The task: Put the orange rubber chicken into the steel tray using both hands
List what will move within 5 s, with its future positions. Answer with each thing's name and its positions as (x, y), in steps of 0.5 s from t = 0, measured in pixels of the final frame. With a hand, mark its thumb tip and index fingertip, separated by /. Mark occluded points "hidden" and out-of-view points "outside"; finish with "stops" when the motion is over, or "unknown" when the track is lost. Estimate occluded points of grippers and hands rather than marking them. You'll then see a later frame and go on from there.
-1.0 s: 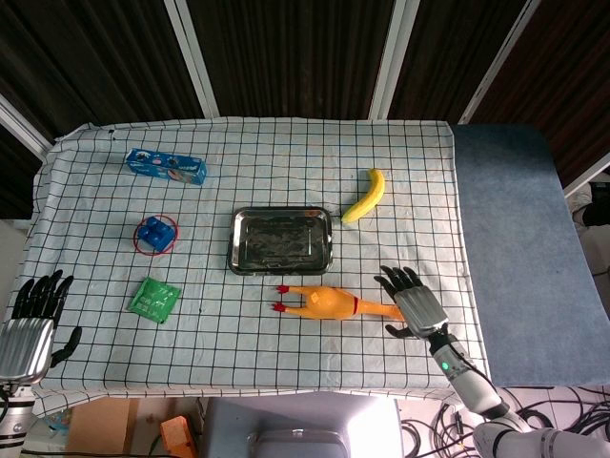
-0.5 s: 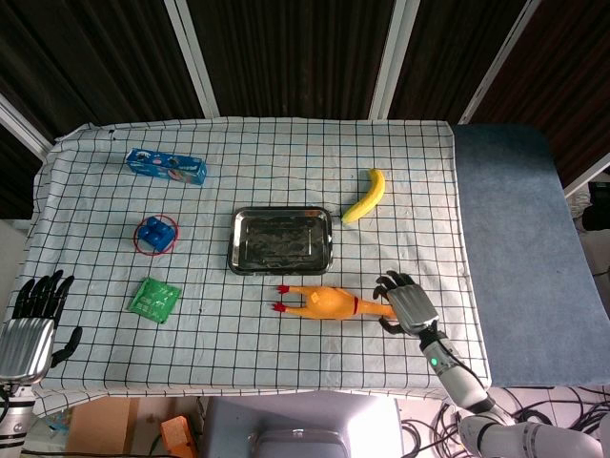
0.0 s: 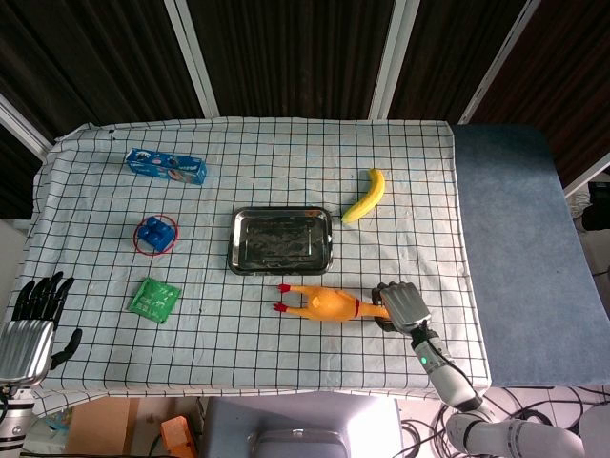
orange rubber chicken: (337, 304) (328, 305) (315, 308) (274, 302) (240, 299) (239, 305) (241, 308) (246, 297) (248, 289) stops
left robot hand: (78, 330)/(72, 279) (76, 331)/(70, 280) (92, 330)/(89, 279) (159, 334)/(165, 281) (189, 327)/(196, 269) (198, 315)/(204, 287) (204, 310)/(206, 295) (201, 312)/(208, 269) (200, 317)/(206, 259) (213, 314)/(221, 264) (220, 312)/(227, 270)
right robot hand: (376, 318)/(376, 302) (366, 322)/(364, 304) (357, 320)/(355, 304) (321, 312)/(317, 295) (289, 307)/(286, 291) (288, 306)/(284, 289) (292, 305)/(289, 288) (295, 301)/(293, 283) stops

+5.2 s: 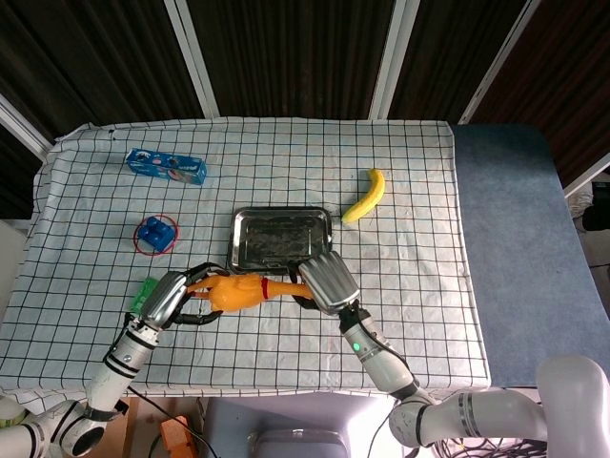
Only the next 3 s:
orange rubber chicken: (245, 291) (250, 286) (274, 260) (284, 239) (288, 232) (299, 227) (299, 227)
left robot hand: (221, 311)/(228, 273) (213, 310)/(218, 268) (181, 301)/(182, 241) (150, 292)/(144, 233) (142, 290)/(135, 231) (140, 292)/(135, 233) (126, 295)/(120, 239)
right robot hand: (294, 297)/(294, 281) (299, 292)/(299, 276) (318, 274)/(318, 256) (324, 258)/(323, 238) (323, 258)/(321, 228) (329, 263)/(318, 209) (330, 267)/(316, 216)

